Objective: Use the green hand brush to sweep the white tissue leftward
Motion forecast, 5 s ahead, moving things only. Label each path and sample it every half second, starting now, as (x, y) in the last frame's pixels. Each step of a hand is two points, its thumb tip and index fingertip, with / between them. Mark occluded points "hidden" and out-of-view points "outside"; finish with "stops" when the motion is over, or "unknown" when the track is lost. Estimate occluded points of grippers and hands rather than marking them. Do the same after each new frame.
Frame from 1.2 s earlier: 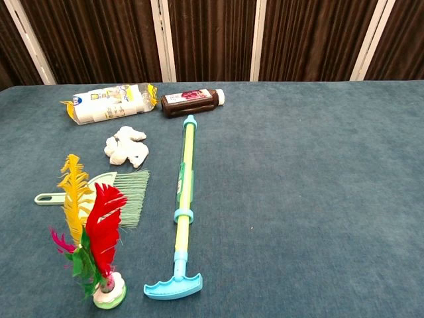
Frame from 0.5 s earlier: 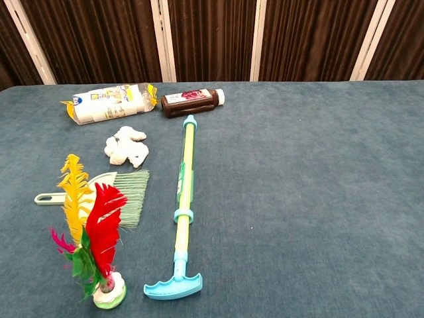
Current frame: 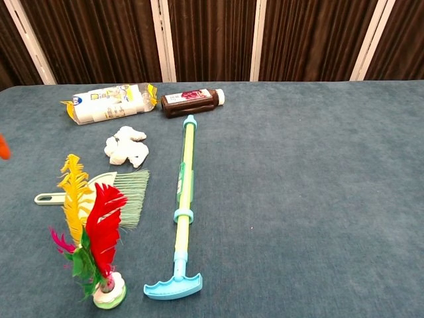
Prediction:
green hand brush: (101, 199) (101, 199) (99, 200) (109, 149) (129, 135) (96, 127) (48, 106) (77, 115) (33, 131) (28, 126) (40, 218)
crumpled white tissue: (127, 147) (127, 147) (127, 147) (127, 147) (127, 147) (98, 146) (54, 146) (54, 148) (40, 147) (30, 146) (30, 146)
robot hand with orange fingertips: (0, 189)/(7, 157) (54, 209)/(66, 183) (61, 209)/(66, 193) (66, 143)/(71, 128) (90, 122)/(95, 109) (64, 107)/(68, 96) (14, 83)/(17, 72) (37, 97)/(44, 85) outside outside (0, 222)/(3, 170)

